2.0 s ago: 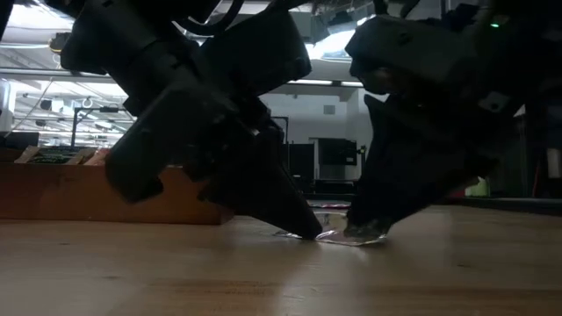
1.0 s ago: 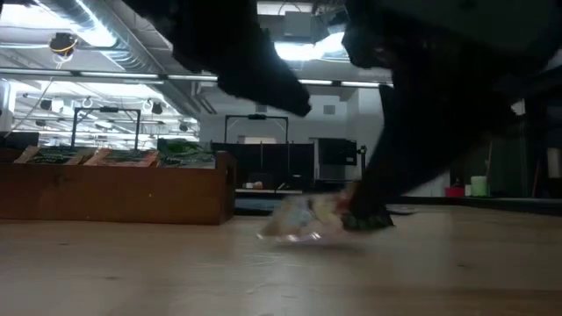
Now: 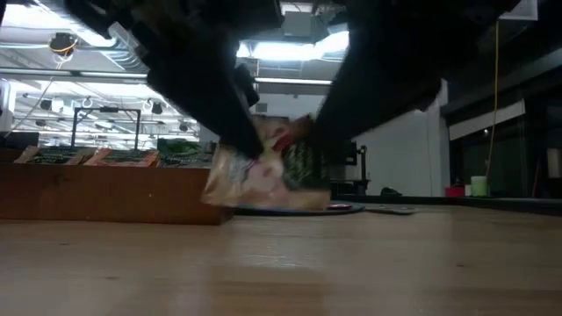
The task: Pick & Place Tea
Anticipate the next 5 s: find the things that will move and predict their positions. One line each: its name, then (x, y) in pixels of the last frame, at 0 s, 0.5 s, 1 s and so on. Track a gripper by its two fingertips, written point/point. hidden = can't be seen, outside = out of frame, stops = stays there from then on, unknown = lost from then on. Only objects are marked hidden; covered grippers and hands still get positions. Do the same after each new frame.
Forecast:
beige tea packet: (269, 164) hidden hidden hidden hidden hidden hidden (183, 0) (187, 3) (189, 16) (93, 39)
robot's left gripper: (262, 149)/(261, 148) (233, 105)/(232, 104) outside outside outside outside outside outside outside outside (124, 7)/(124, 7)
robot's right gripper: (307, 136)/(312, 139) (339, 125)/(353, 138) (230, 13)/(258, 41) outside outside outside (211, 1)/(211, 1) (202, 11)/(202, 11) (203, 17)/(203, 17) (205, 27)/(215, 38) (214, 46)/(232, 62)

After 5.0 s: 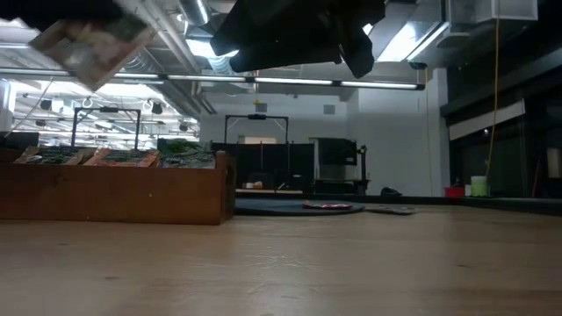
beige tea packet: (93, 39) (63, 98) (53, 125) (35, 156) (32, 163) stops
dark purple tea packet: (390, 211) (390, 211) (390, 211) (390, 211) (390, 211) (390, 211) (390, 211) (388, 210) (378, 211) (379, 223) (407, 241)
robot's left gripper: (124, 7)/(124, 7) (88, 74)/(87, 74) (76, 105)/(76, 105) (81, 106)/(76, 103) (84, 79)/(72, 65) (157, 66)/(150, 54) (209, 52)/(207, 47) (182, 75)/(182, 75) (184, 73)/(183, 73) (185, 68)/(185, 68) (252, 83)/(252, 83)
robot's right gripper: (214, 46)/(232, 62) (214, 46)/(232, 62) (214, 45)/(231, 61) (214, 45)/(231, 61) (224, 61)/(241, 74) (360, 113)/(370, 113) (391, 152)/(391, 152) (418, 205)/(418, 205) (399, 220)/(399, 220) (412, 235)/(412, 235) (412, 167)/(411, 168)

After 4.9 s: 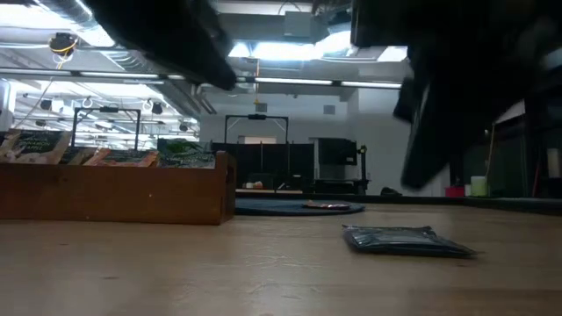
dark purple tea packet: (407, 241) (407, 241) (407, 241) (402, 232) (399, 224) (395, 217) (380, 194) (345, 145) (312, 131) (264, 146) (202, 79)
robot's left gripper: (229, 81)/(229, 81) (320, 137)/(320, 137) (371, 197)/(371, 197) (338, 261)/(338, 261) (336, 264)/(336, 264) (347, 254)/(347, 255) (319, 132)/(317, 131) (293, 111)/(292, 103) (304, 113)/(305, 97) (274, 126)/(274, 126) (181, 63)/(181, 63)
robot's right gripper: (418, 190)/(417, 190) (475, 164)/(475, 165) (497, 161)/(498, 162) (485, 201)/(493, 212) (428, 205)/(448, 240) (403, 208)/(406, 212) (406, 202)/(406, 203) (372, 145)/(372, 145) (348, 120)/(348, 120) (345, 119)/(345, 124) (347, 142)/(349, 155)

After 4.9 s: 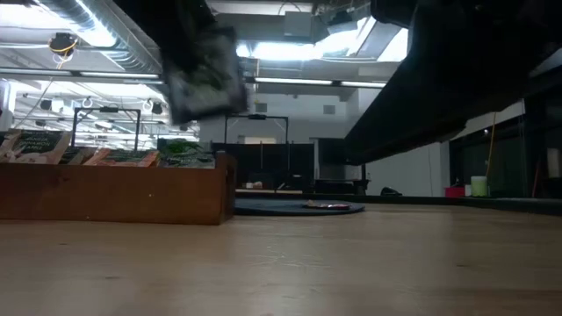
dark purple tea packet: (205, 76) (190, 90) (183, 139) (184, 150) (181, 156) (180, 160) stops
robot's left gripper: (200, 77)/(200, 77) (178, 82)/(178, 82) (174, 130)/(174, 130) (180, 147)/(177, 147) (172, 143)/(162, 139) (211, 71)/(203, 59) (238, 57)/(233, 49) (243, 54)/(239, 46) stops
robot's right gripper: (349, 142)/(351, 155) (344, 141)/(346, 154) (344, 142)/(347, 155) (338, 142)/(341, 153) (308, 153)/(319, 152) (302, 190)/(308, 190) (337, 194)/(339, 190) (340, 198)/(341, 191) (340, 203)/(341, 196) (339, 212)/(339, 206) (340, 209)/(340, 208)

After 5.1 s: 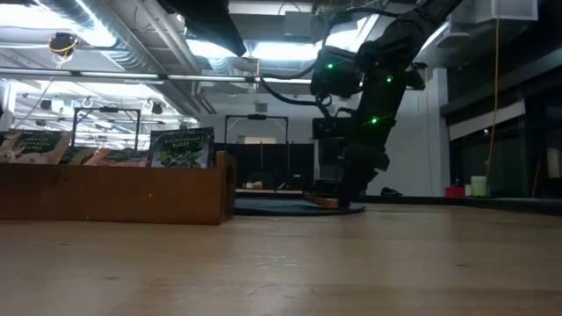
orange tea packet: (327, 202) (334, 151) (342, 96) (333, 62) (318, 41) (304, 39) (261, 49) (181, 80) (101, 111) (91, 152) (97, 164)
robot's left gripper: (244, 53)/(240, 45) (261, 39)/(263, 28) (286, 42)/(298, 27) (298, 43)/(309, 27) (300, 46)/(310, 30) (309, 32)/(310, 32) (263, 26)/(263, 26) (174, 46)/(174, 46) (118, 98)/(118, 98) (104, 156)/(103, 156) (115, 154)/(108, 153)
robot's right gripper: (341, 206)/(341, 205) (353, 159)/(352, 158) (360, 101)/(360, 100) (348, 68)/(348, 66) (330, 46)/(330, 45) (322, 49)/(323, 46) (352, 104)/(351, 101) (427, 179)/(426, 176) (454, 201)/(455, 197) stops

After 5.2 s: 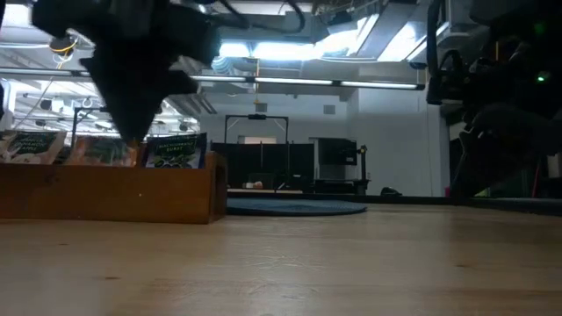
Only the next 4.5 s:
robot's left gripper: (133, 144)/(122, 142) (197, 98)/(188, 95) (228, 34)/(221, 28) (231, 36)/(228, 29) (239, 19)/(238, 10) (242, 12)/(238, 0) (148, 19)/(135, 7) (112, 18)/(96, 8) (84, 15)/(65, 5) (51, 26)/(26, 16)
robot's right gripper: (452, 199)/(452, 195) (447, 195)/(443, 193) (555, 74)/(512, 96) outside outside outside outside outside/(544, 67) (560, 60)/(522, 74) (532, 74)/(501, 86)

